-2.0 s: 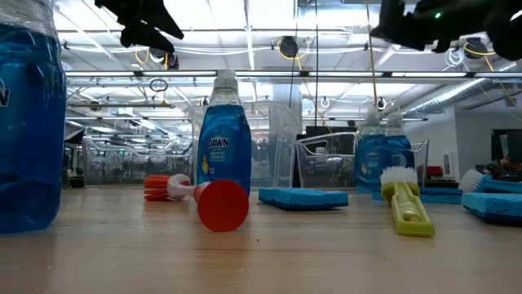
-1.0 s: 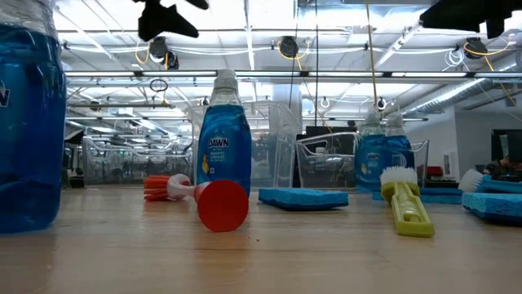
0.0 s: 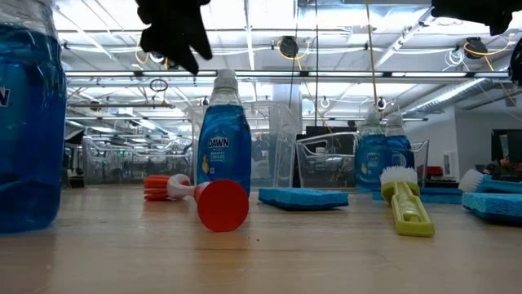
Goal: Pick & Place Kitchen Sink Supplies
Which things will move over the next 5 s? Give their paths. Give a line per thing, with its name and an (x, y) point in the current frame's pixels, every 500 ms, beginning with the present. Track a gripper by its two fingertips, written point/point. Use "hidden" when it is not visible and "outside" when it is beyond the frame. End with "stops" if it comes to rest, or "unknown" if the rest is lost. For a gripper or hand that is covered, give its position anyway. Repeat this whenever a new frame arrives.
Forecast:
robot's left gripper: (200, 75)/(211, 60) (195, 78)/(205, 65) (196, 78)/(206, 65) (195, 83)/(210, 67) (201, 72)/(201, 53) (213, 84)/(212, 71) (224, 91)/(223, 77) (239, 95)/(239, 79) (240, 98)/(239, 82) (240, 96)/(240, 84) (239, 94)/(239, 86)

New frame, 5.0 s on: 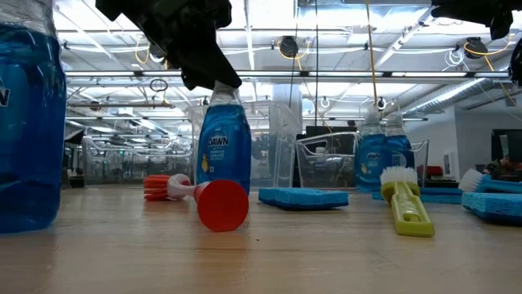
blue Dawn dish soap bottle: (224, 137) (248, 87) (295, 25) (338, 17) (371, 12) (367, 19) (363, 26) (359, 30) (357, 31) (360, 40) (358, 46)
robot's left gripper: (239, 94)/(239, 86) (249, 48)/(252, 34) outside outside outside outside outside outside outside outside outside
robot's right gripper: (434, 4)/(434, 13) outside/(434, 9) outside outside outside outside outside/(339, 13) outside/(334, 13) outside/(334, 12) (335, 5)/(335, 19) (334, 15)/(337, 25)

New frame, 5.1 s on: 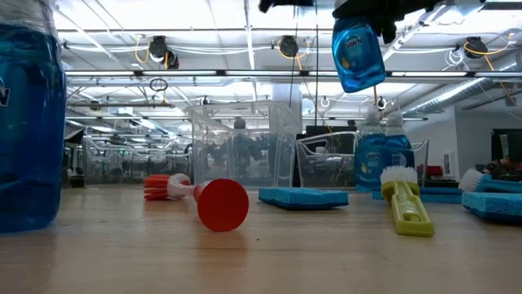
blue Dawn dish soap bottle: (357, 47) (352, 55) (354, 82) (355, 108) (352, 128) (350, 140) (348, 147) (345, 150) (341, 153) stops
robot's left gripper: outside (269, 14)/outside (232, 22)/(236, 2) (208, 17)/outside (207, 17)/outside (207, 17)/outside (207, 18)/outside (207, 18)/outside (207, 18)/outside (202, 18)/outside outside
robot's right gripper: (334, 16)/(337, 26) (333, 26)/(338, 34) (333, 49)/(339, 56) (337, 83)/(343, 89) (332, 103)/(339, 106) (330, 117)/(337, 119) (329, 124)/(337, 125) (330, 125)/(338, 127) (330, 112)/(339, 115) (346, 48)/(352, 54) (365, 14)/(368, 25)

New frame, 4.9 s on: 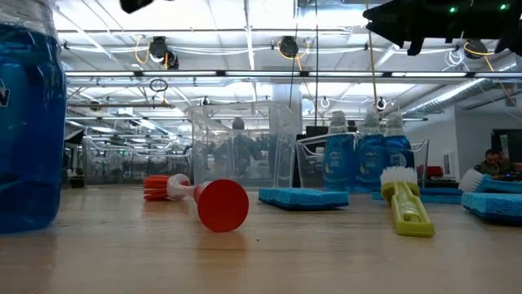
blue Dawn dish soap bottle: (7, 111) (7, 111) (7, 111) (7, 111) (7, 111) (29, 111) (34, 112) (37, 112) (37, 111) (57, 102) (137, 71)
robot's left gripper: outside outside outside (28, 32)/outside (42, 39)/outside (56, 55)/outside (88, 49)/outside (106, 59)/(59, 3) (107, 57)/(61, 8) (104, 49)/(79, 21) (174, 28)/(170, 5)

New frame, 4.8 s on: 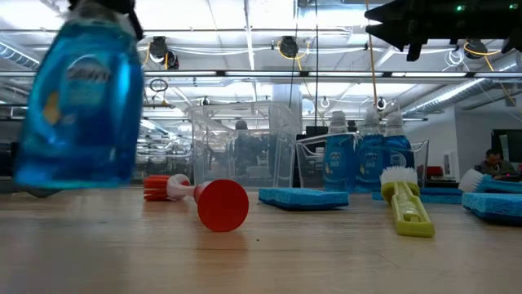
blue Dawn dish soap bottle: (85, 91) (214, 41) (267, 31) (292, 26) (299, 23) (301, 21) (303, 19) (300, 20) (303, 33) (324, 45) (330, 64)
robot's left gripper: (142, 40)/(130, 15) (224, 13)/outside outside outside outside outside outside outside outside (243, 6)/outside (232, 21)/outside
robot's right gripper: (366, 15)/(367, 28) (356, 22)/(351, 38) outside/(332, 25) outside/(313, 21) outside/(300, 12) outside/(284, 9) outside/(286, 1) outside outside/(289, 13) (315, 18)/(317, 27) (333, 46)/(338, 52)

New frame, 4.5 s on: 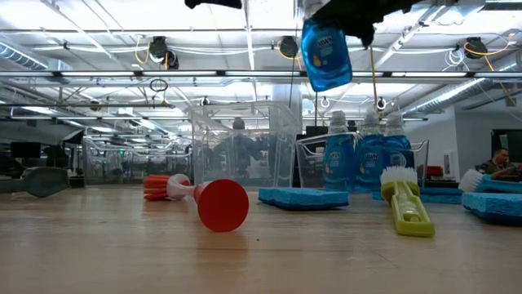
blue Dawn dish soap bottle: (324, 45) (330, 64) (335, 83) (340, 102) (339, 119) (340, 131) (340, 134) (338, 145) (336, 153) stops
robot's left gripper: (243, 6)/outside (232, 21)/outside (221, 50)/(232, 26) (223, 50)/(232, 25) (225, 47)/(234, 22) (226, 61)/(234, 35) (220, 69)/(228, 42) (220, 69)/(228, 40) (220, 69)/(228, 41) (221, 69)/(228, 40) (228, 57)/(234, 26)
robot's right gripper: (315, 18)/(317, 27) (333, 46)/(338, 52) (337, 63)/(342, 70) (332, 80)/(337, 88) (328, 97)/(334, 103) (328, 110)/(335, 116) (328, 113)/(336, 120) (328, 113)/(336, 120) (327, 111)/(336, 120) (330, 75)/(336, 86) (361, 4)/(363, 19)

